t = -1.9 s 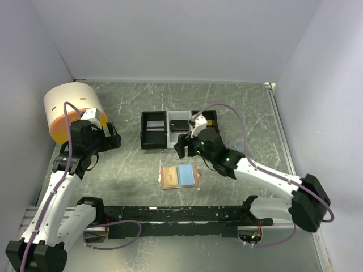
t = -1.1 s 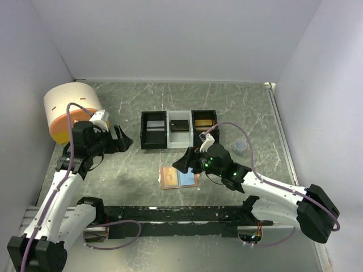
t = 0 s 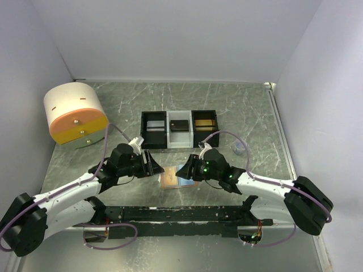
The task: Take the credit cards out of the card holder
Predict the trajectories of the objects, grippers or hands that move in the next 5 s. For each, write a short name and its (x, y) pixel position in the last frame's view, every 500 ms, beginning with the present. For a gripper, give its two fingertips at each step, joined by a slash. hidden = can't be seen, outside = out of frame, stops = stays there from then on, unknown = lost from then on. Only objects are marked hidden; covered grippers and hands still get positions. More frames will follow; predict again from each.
robot's left gripper: (155, 172)/(164, 170) (161, 177)/(168, 175) (168, 175)/(172, 174) (164, 175)/(169, 175) (165, 177)/(167, 177) (165, 177)/(167, 177) (164, 178)/(166, 178) (166, 176)/(170, 176) (168, 180)/(171, 181) (166, 181)/(169, 181) (166, 181)/(168, 181)

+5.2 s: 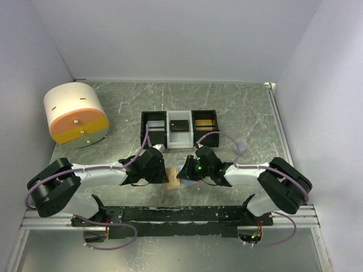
gold credit card: (174, 177) (173, 177) (175, 176) (176, 176) (176, 177) (176, 177) (179, 178) (180, 178) (179, 177) (180, 176) (185, 171)
robot's left gripper: (166, 181)/(168, 181) (165, 181)/(168, 181) (165, 181)/(168, 181) (170, 176)/(175, 176) (170, 179)/(172, 179) stops
robot's right gripper: (177, 176)/(180, 177) (177, 176)/(178, 177) (182, 175)/(182, 175) (183, 177)/(183, 177) (181, 177)/(182, 178) (178, 177)/(180, 177) (183, 176)/(184, 176) (181, 176)/(183, 177) (179, 176)/(181, 177) (182, 175)/(183, 175) (186, 170)/(186, 170)

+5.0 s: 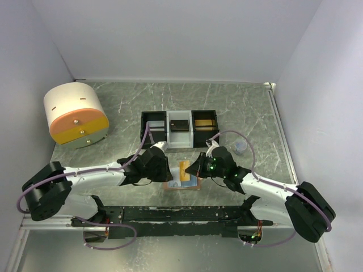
gold credit card: (185, 171) (180, 167) (181, 154) (206, 131) hidden hidden hidden hidden hidden hidden hidden
robot's left gripper: (169, 178)/(172, 178) (155, 171)/(168, 173) (123, 147)/(142, 145) (112, 142)/(132, 142) stops
robot's right gripper: (186, 170)/(186, 170) (182, 167)/(182, 166) (183, 155)/(184, 154) (207, 128)/(208, 128) (200, 123)/(201, 123) (204, 125)/(205, 124) (203, 123)/(204, 123) (203, 124)/(203, 123) (202, 119)/(202, 119) (200, 124)/(200, 119) (202, 128)/(203, 118)

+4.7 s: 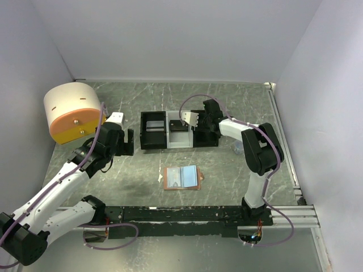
robot's right gripper: (201, 126)/(202, 120) (202, 129)/(203, 118) (199, 115)/(206, 101) (205, 106)/(226, 102) (182, 139)/(198, 137) (169, 168)/(184, 166) (167, 173)/(179, 171) (165, 176)/(179, 174) (167, 174)/(179, 173) stops

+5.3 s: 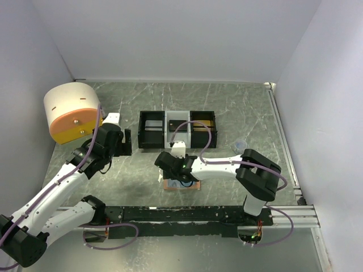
robot's left gripper: (109, 145)/(129, 145) (109, 145)/(129, 145) (110, 145)/(129, 145) (110, 145)/(130, 146) (110, 145)/(130, 146) (112, 145)/(131, 147) (122, 148)/(140, 149) (118, 147)/(136, 147) (119, 148)/(137, 148) (130, 153)/(145, 153) (150, 169)/(160, 169)

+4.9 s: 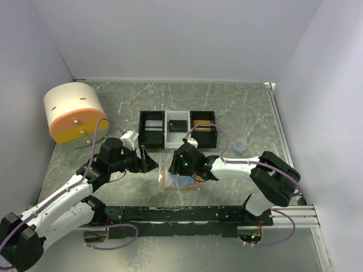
robot's left gripper: (147, 164)/(158, 165) (141, 162)/(152, 161) (138, 162)/(150, 160) (154, 175)/(164, 176) (162, 180)/(170, 182) (168, 180)/(174, 181) (165, 179)/(172, 180) (167, 181)/(172, 181) (168, 181)/(172, 181) (172, 182)/(176, 182) (175, 180)/(180, 180)
robot's right gripper: (169, 171)/(177, 171) (162, 172)/(177, 171) (167, 172)/(177, 171) (168, 171)/(177, 172) (167, 171)/(177, 172) (167, 171)/(177, 172) (167, 171)/(177, 172) (167, 171)/(177, 172) (168, 171)/(177, 172) (167, 172)/(180, 174) (170, 169)/(185, 171)

